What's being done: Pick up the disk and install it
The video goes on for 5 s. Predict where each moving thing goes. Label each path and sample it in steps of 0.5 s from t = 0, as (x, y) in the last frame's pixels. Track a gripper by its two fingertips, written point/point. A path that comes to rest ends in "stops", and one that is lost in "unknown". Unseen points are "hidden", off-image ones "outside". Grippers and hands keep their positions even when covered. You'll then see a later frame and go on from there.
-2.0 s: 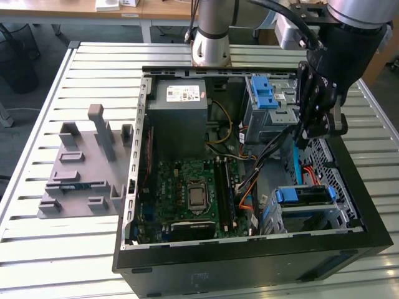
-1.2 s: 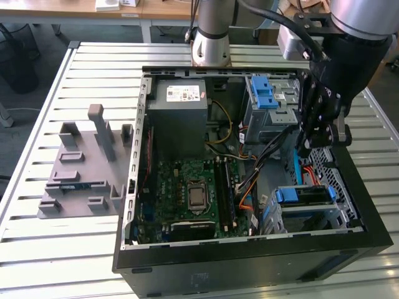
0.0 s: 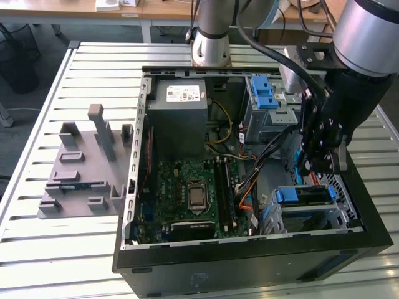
gripper: (304, 182)/(305, 185) (305, 185)/(306, 188) (305, 187)/(306, 190) (307, 188)/(308, 191) (308, 192)/(309, 196) (308, 194)/(309, 197) (309, 195)/(310, 198) stops

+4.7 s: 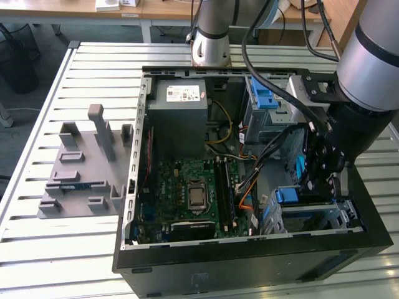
gripper: (309, 197)/(310, 200) (309, 197)/(310, 201) (309, 197)/(310, 200) (309, 194)/(311, 201) (311, 192)/(313, 199) (312, 190)/(314, 198) (314, 195)/(314, 195) (315, 197)/(315, 197) (315, 197)/(315, 197) (317, 195)/(317, 195) (317, 194)/(317, 194)

